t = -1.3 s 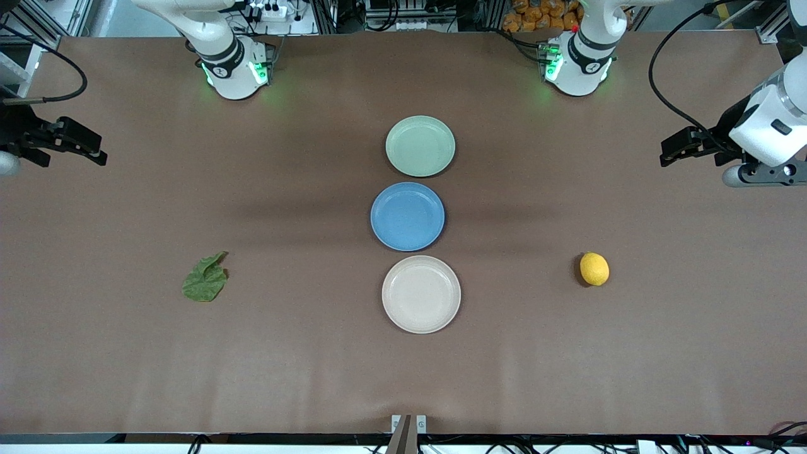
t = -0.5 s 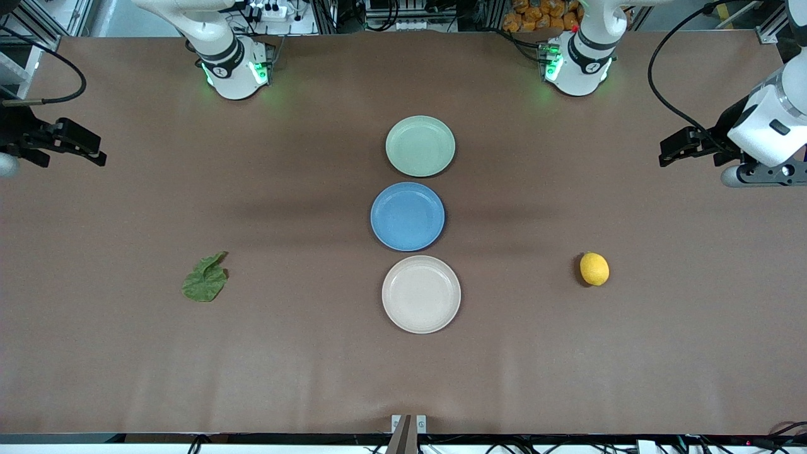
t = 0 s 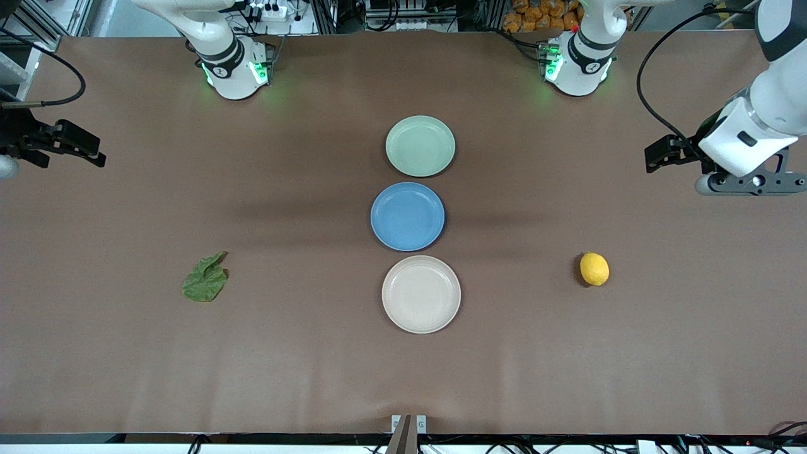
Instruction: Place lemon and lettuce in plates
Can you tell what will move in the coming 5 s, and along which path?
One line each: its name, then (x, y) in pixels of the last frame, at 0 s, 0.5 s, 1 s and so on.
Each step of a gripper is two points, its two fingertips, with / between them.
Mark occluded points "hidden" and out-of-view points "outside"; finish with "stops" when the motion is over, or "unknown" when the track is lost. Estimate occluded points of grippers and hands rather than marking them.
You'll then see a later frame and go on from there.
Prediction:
yellow lemon: (594, 269) (594, 269) (594, 269) (594, 269) (594, 269) (594, 269) (594, 269) (594, 269) (594, 269) (592, 272) (562, 277)
robot's left gripper: (649, 169)/(699, 170) (635, 203)/(683, 203) (614, 232)/(657, 234) (602, 241)/(641, 246) (593, 255)/(629, 261) (584, 259)/(619, 265) (580, 263)/(614, 270) (575, 267)/(608, 273) (577, 270)/(604, 275) (579, 271)/(600, 276) (552, 279)/(575, 282)
robot's right gripper: (52, 163)/(103, 163) (53, 171)/(103, 171) (91, 203)/(135, 204) (109, 233)/(148, 236) (152, 260)/(186, 268) (166, 264)/(198, 274) (178, 266)/(207, 277) (189, 267)/(217, 278) (195, 267)/(222, 278) (202, 270)/(216, 276) (208, 273)/(209, 274)

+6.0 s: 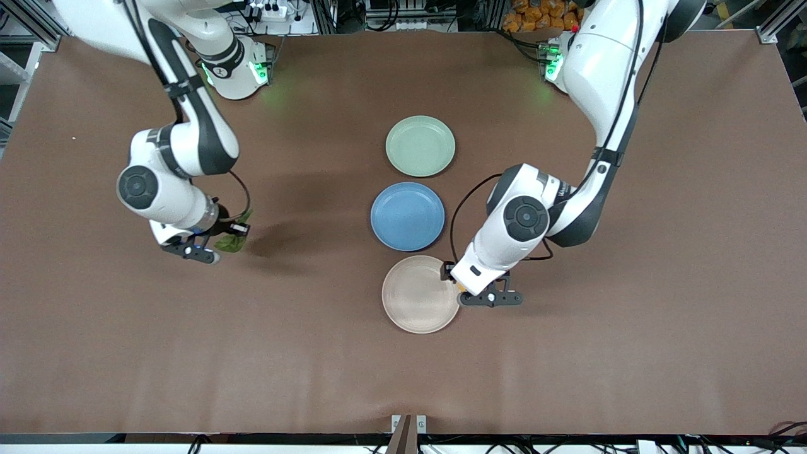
yellow lemon: (464, 281) (439, 287) (421, 285) (420, 289) stops
green lettuce leaf: (232, 235) (273, 215) (301, 200) (345, 166) (373, 163) (398, 158) (407, 157) (414, 157) stops
robot's left gripper: (451, 281)/(473, 281) (426, 292)/(447, 292) (406, 288)/(426, 288) (406, 291)/(427, 291) (401, 290)/(433, 290) (402, 291)/(434, 289) (425, 291)/(459, 285) (460, 294)/(495, 287) (514, 294)/(549, 289) (537, 290)/(572, 289) (571, 289)/(606, 289)
robot's right gripper: (240, 231)/(242, 231) (279, 212)/(280, 212) (307, 196)/(308, 196) (350, 171)/(351, 171) (372, 163)/(373, 163) (395, 163)/(396, 164) (410, 143)/(411, 143) (419, 143)/(421, 143) (420, 131)/(435, 140) (399, 153)/(427, 168) (381, 176)/(410, 190)

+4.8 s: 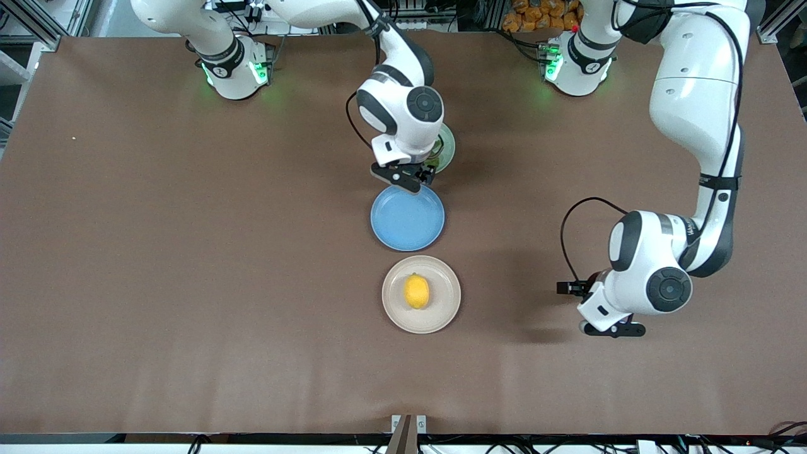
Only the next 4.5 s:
robot's left gripper: (563, 289)/(598, 289) (577, 290)/(612, 289) (597, 266)/(634, 267) (599, 228)/(637, 229) (627, 181)/(671, 182) (658, 153)/(709, 153) (683, 144)/(738, 144) (676, 150)/(729, 150) (666, 161)/(717, 161) (665, 161)/(716, 162)
robot's right gripper: (388, 168)/(417, 182) (374, 184)/(403, 198) (340, 206)/(372, 218) (304, 222)/(337, 232) (259, 241)/(293, 249) (196, 250)/(231, 257) (191, 217)/(228, 222) (171, 207)/(211, 210) (130, 198)/(176, 200) (82, 176)/(133, 176)

